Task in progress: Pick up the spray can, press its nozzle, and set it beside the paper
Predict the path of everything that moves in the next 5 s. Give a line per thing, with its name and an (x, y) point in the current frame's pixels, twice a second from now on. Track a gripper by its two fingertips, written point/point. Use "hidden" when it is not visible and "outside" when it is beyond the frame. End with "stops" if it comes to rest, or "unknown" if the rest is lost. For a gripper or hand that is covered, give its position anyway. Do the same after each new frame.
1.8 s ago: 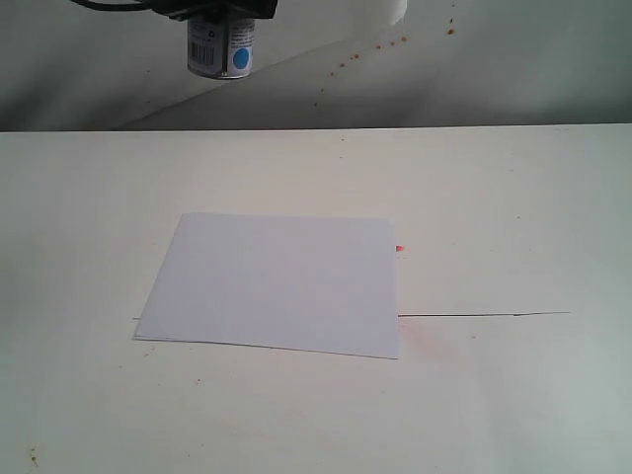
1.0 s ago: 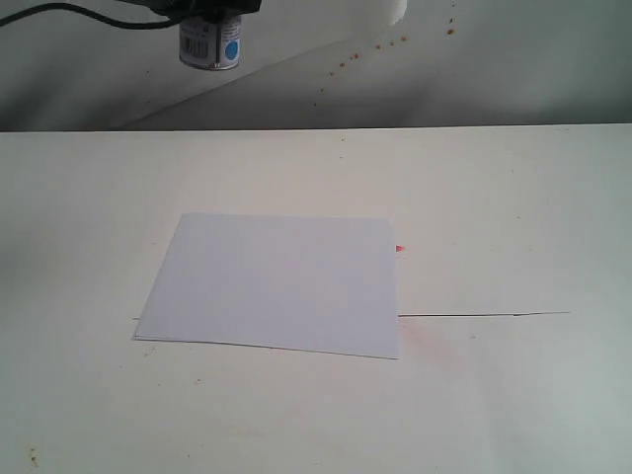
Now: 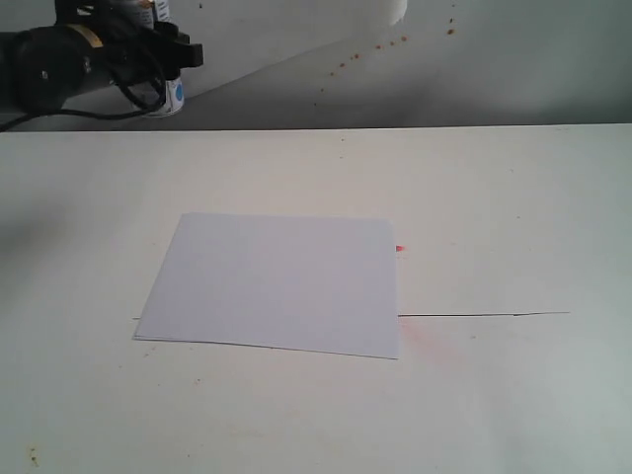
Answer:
spray can: (153, 58) (135, 99) (117, 140) (118, 157) (124, 168) (129, 179) stops
robot's left gripper: (138, 38)/(187, 41) (67, 104)/(115, 103) (101, 132)/(145, 135) (118, 163)/(159, 168) (124, 166)/(164, 171) (124, 170)/(164, 175) (125, 171)/(167, 177) (106, 149)/(166, 154) (30, 5)/(82, 3) outside outside

